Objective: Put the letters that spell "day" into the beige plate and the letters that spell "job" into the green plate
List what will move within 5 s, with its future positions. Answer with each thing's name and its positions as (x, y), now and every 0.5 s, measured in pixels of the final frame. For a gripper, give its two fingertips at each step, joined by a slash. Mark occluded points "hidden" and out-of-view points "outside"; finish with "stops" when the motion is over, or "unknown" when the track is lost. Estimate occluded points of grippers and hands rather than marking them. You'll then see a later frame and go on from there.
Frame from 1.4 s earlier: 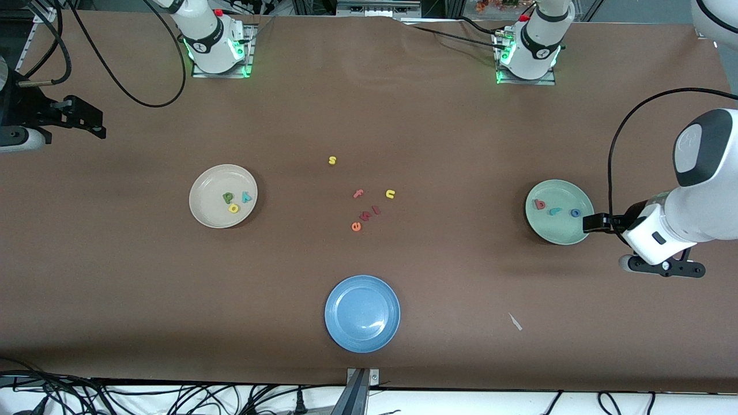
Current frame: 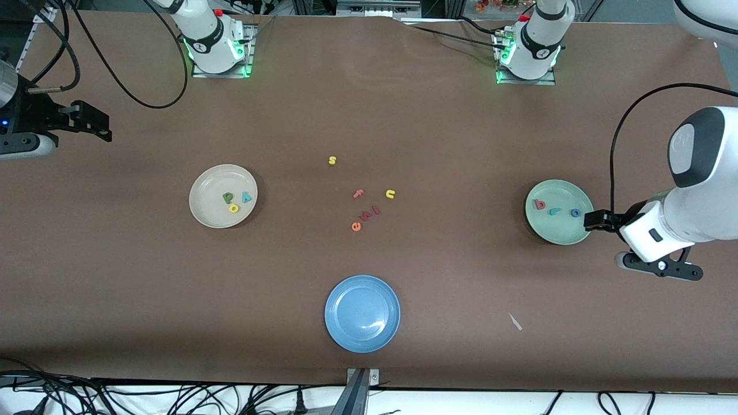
robot's left gripper: (589, 225)/(632, 233) (586, 225)/(629, 233) (585, 230)/(629, 238) (589, 236)/(633, 243) (586, 236)/(629, 244) (595, 228)/(638, 239) (624, 209)/(668, 218) (631, 204)/(677, 213) stops
robot's right gripper: (61, 143)/(109, 138) (60, 143)/(109, 137) (64, 147)/(112, 141) (67, 150)/(114, 143) (76, 154)/(124, 147) (76, 154)/(123, 146) (80, 154)/(127, 146) (83, 150)/(129, 142) stops

